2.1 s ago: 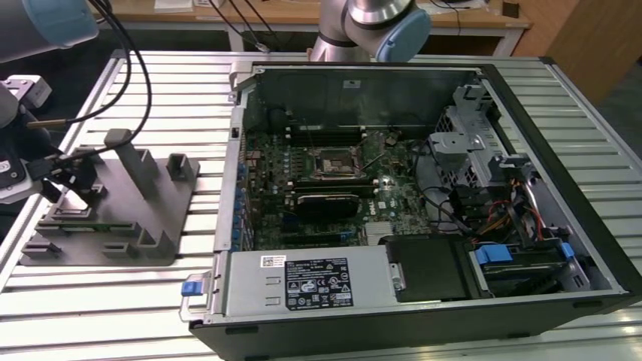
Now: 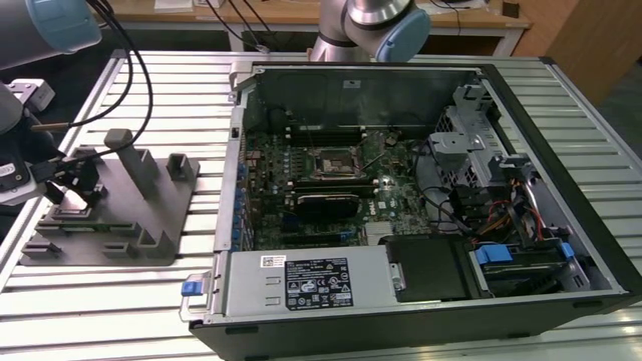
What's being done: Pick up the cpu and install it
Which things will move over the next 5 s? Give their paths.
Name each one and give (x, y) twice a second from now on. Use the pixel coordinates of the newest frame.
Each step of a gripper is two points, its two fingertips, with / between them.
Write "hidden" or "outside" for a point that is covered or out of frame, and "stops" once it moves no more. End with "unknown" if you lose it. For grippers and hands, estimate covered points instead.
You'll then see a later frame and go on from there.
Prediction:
silver square CPU: (74, 200) (74, 200) (74, 200) (74, 200) (74, 199) (73, 199) (68, 195) (63, 191) (58, 186) (54, 182) (50, 179)
gripper: (93, 199)/(63, 199) (94, 200)/(63, 200) (94, 200)/(64, 200) (92, 200)/(65, 200) (93, 200)/(65, 200) (91, 198)/(63, 198) (87, 193)/(59, 193) (83, 189)/(54, 189) (79, 184)/(50, 184) (75, 180)/(46, 180) (72, 177)/(43, 177)

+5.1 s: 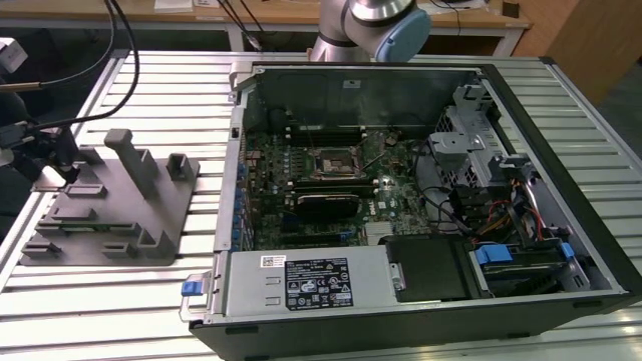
silver square CPU: (49, 178) (45, 175) (41, 171) (37, 167) (33, 163) (29, 158) (24, 153) (19, 148) (14, 142) (10, 138) (6, 133)
gripper: (72, 176)/(42, 176) (69, 173)/(39, 173) (66, 170)/(35, 169) (63, 166)/(31, 166) (59, 161)/(27, 161) (55, 156)/(22, 156) (50, 151)/(17, 151) (45, 146)/(12, 145) (41, 140)/(6, 140) (37, 136)/(2, 136) (33, 132)/outside

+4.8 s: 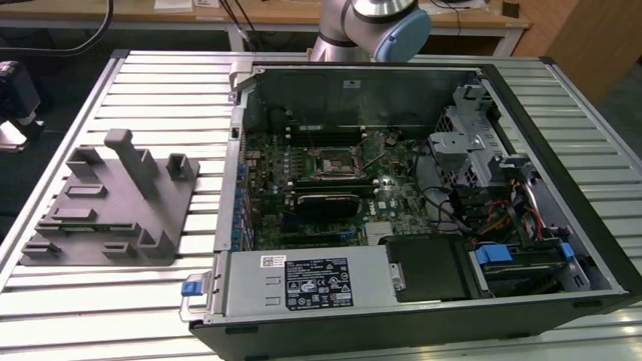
silver square CPU: (7, 135) (3, 130) (1, 124) (0, 119) hidden hidden hidden hidden hidden hidden hidden
gripper: (35, 134)/outside (31, 129)/outside (27, 125)/outside (23, 119)/outside (17, 113)/outside (9, 104)/outside (3, 97)/outside outside outside (3, 92)/outside (9, 92)/outside

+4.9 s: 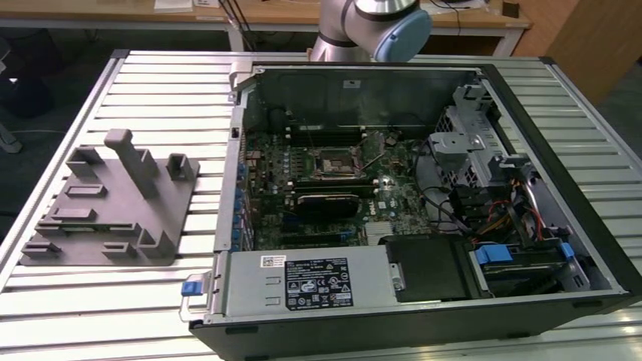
silver square CPU: hidden hidden hidden (5, 92) (14, 92) (23, 92) (34, 92) (45, 92) (56, 92) (68, 92) (81, 91)
gripper: (8, 92)/outside (15, 92)/outside (24, 92)/outside (36, 92)/outside (45, 92)/(6, 92) (54, 92)/(15, 92) (63, 92)/(24, 92) (74, 92)/(35, 92) (85, 92)/(47, 92) (97, 92)/(58, 92) (110, 92)/(71, 92)

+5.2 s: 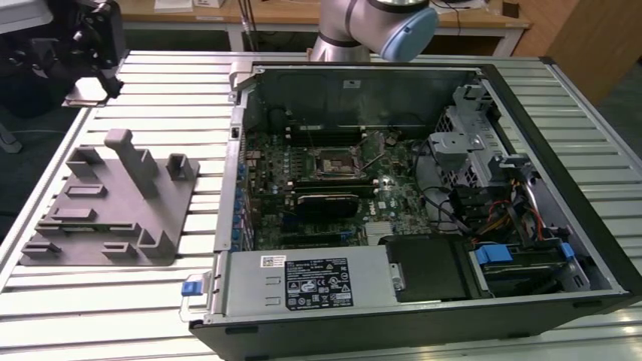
silver square CPU: (87, 91) (100, 91) (113, 91) (126, 90) (138, 90) (151, 90) (164, 90) (177, 90) (191, 90) (205, 90) (220, 90)
gripper: (114, 92)/(76, 91) (126, 92)/(88, 91) (138, 92)/(100, 91) (151, 92)/(113, 91) (163, 92)/(125, 91) (175, 92)/(137, 91) (187, 92)/(150, 91) (201, 92)/(163, 91) (214, 92)/(177, 91) (229, 92)/(192, 91) (243, 92)/(205, 91)

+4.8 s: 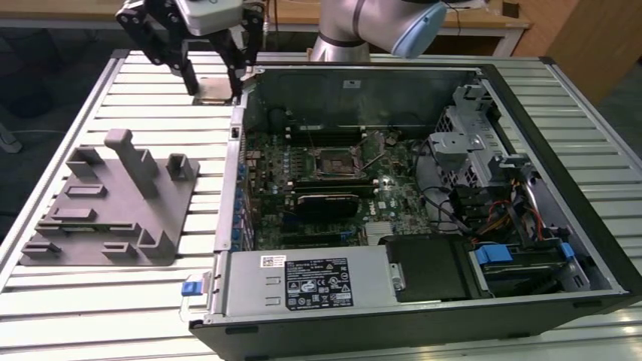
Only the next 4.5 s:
silver square CPU: (214, 90) (229, 91) (244, 91) (259, 91) (274, 92) (290, 95) (304, 98) (313, 103) (317, 107) (319, 112)
gripper: (237, 92)/(200, 91) (251, 92)/(214, 91) (266, 92)/(229, 91) (281, 92)/(244, 91) (295, 93)/(259, 93) (311, 97)/(275, 96) (325, 101)/(290, 101) (332, 106)/(298, 106) (334, 111)/(301, 110) (336, 115)/(303, 114)

